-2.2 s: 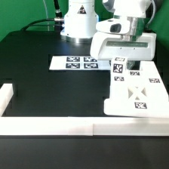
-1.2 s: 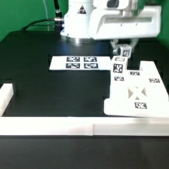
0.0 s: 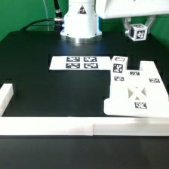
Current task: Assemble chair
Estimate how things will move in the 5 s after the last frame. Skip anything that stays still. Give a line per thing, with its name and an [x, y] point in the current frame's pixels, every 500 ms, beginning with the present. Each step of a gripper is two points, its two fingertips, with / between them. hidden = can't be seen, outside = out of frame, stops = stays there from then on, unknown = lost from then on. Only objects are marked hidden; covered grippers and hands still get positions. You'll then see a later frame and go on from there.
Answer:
white cube nut with markers: [138, 32] [142, 35] [143, 39] [143, 44] [145, 49] [146, 53] [147, 57] [148, 58] [149, 60] [151, 60] [154, 61]
gripper: [131, 37]/[141, 36] [136, 38]/[146, 37] [136, 41]/[147, 41] [134, 43]/[145, 42] [141, 56]/[153, 56] [138, 58]/[151, 58] [138, 58]/[151, 59] [137, 59]/[150, 60] [141, 62]/[154, 62] [144, 62]/[157, 62] [146, 63]/[159, 63]

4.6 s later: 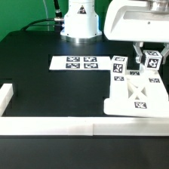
white cube nut with markers: [152, 60] [155, 61] [156, 61] [157, 61] [158, 61] [157, 61] [157, 61] [156, 61] [156, 61] [153, 59] [151, 54]
gripper: [144, 62]/[157, 62] [147, 63]/[160, 63] [149, 63]/[162, 64] [150, 63]/[163, 64] [150, 63]/[163, 63] [150, 63]/[163, 63] [150, 63]/[163, 63] [149, 63]/[161, 63] [149, 63]/[162, 63] [144, 62]/[157, 63] [144, 62]/[157, 63]

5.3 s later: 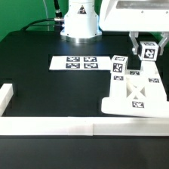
white cube nut with markers: [149, 51] [149, 54] [149, 56] [150, 58] [151, 61] [153, 63] [153, 64] [153, 64] [153, 64] stops
white chair assembly: [137, 90] [137, 90] [137, 90] [136, 90] [135, 91] [133, 92] stops
gripper: [141, 55]/[155, 55] [140, 52]/[154, 53] [143, 57]/[156, 57] [144, 61]/[157, 61] [147, 63]/[160, 64] [145, 65]/[158, 66] [145, 66]/[158, 66] [145, 66]/[158, 66] [145, 66]/[159, 67] [145, 66]/[159, 67] [147, 65]/[158, 68]

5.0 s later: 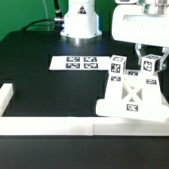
white cube nut with markers: [151, 64] [153, 64] [154, 64] [155, 64] [155, 64] [155, 64] [155, 64] [154, 64] [154, 64] [154, 64] [155, 64]
white chair assembly: [133, 92] [135, 91] [138, 91] [138, 91] [138, 91] [138, 91] [138, 91] [137, 91] [137, 91] [139, 91] [142, 91]
white cube nut with markers: [118, 65] [119, 65] [120, 66] [120, 66] [120, 66] [120, 66] [120, 66] [118, 66] [119, 66] [120, 66] [122, 67]
gripper: [147, 65]/[158, 68] [149, 65]/[158, 68] [150, 65]/[160, 68] [141, 64]/[166, 70] [139, 64]/outside [138, 65]/outside [137, 65]/[167, 67] [146, 66]/[160, 66] [146, 65]/[160, 67] [147, 65]/[160, 67] [149, 65]/[160, 68]

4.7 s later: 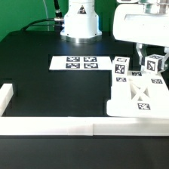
white cube nut with markers: [154, 64] [156, 64] [158, 65] [159, 65] [159, 65] [159, 65] [160, 65] [159, 65] stops
white chair assembly: [140, 91] [142, 91] [145, 92] [145, 92] [145, 92] [145, 92] [145, 92] [145, 92] [145, 92] stops
white cube nut with markers: [121, 66] [123, 67] [125, 68] [125, 68] [125, 68] [125, 68] [125, 68] [125, 68] stops
gripper: [148, 65]/[160, 67] [150, 65]/[160, 68] [149, 64]/[163, 68] [148, 61]/outside [146, 63]/outside [145, 65]/outside [150, 66]/outside [153, 66]/[167, 67] [154, 65]/[167, 67] [153, 66]/[164, 68] [155, 66]/[163, 68]

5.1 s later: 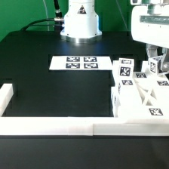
white chair assembly: [146, 93] [145, 93] [145, 92] [144, 92] [144, 92] [144, 92] [143, 91] [144, 92] stops
gripper: [155, 66]/[162, 68] [150, 63]/outside [146, 63]/outside [144, 64]/outside [142, 65]/outside [149, 66]/[164, 67] [149, 66]/[164, 67] [150, 65]/[164, 68] [151, 65]/[163, 68] [153, 65]/[162, 68] [151, 64]/[166, 70]

